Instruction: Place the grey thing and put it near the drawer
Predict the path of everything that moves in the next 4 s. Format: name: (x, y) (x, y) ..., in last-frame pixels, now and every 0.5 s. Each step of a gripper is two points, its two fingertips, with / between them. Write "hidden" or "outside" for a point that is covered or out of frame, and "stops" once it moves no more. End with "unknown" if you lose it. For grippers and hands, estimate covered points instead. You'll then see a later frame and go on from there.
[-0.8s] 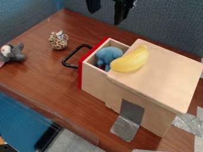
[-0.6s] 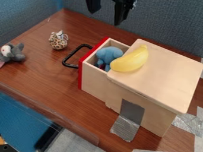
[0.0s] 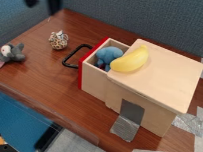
grey plush bunny: (11, 54) (11, 54) (11, 54) (11, 54) (11, 55) (18, 50) (33, 55) (44, 73) (48, 84)
black robot gripper: (30, 6)/(53, 15) (11, 24)/(28, 35) (0, 40)/(12, 51) (0, 49)/(12, 58) (1, 54)/(13, 60) (7, 50)/(20, 55) (20, 54)/(34, 60) (32, 70)/(46, 79) (34, 76)/(50, 88)

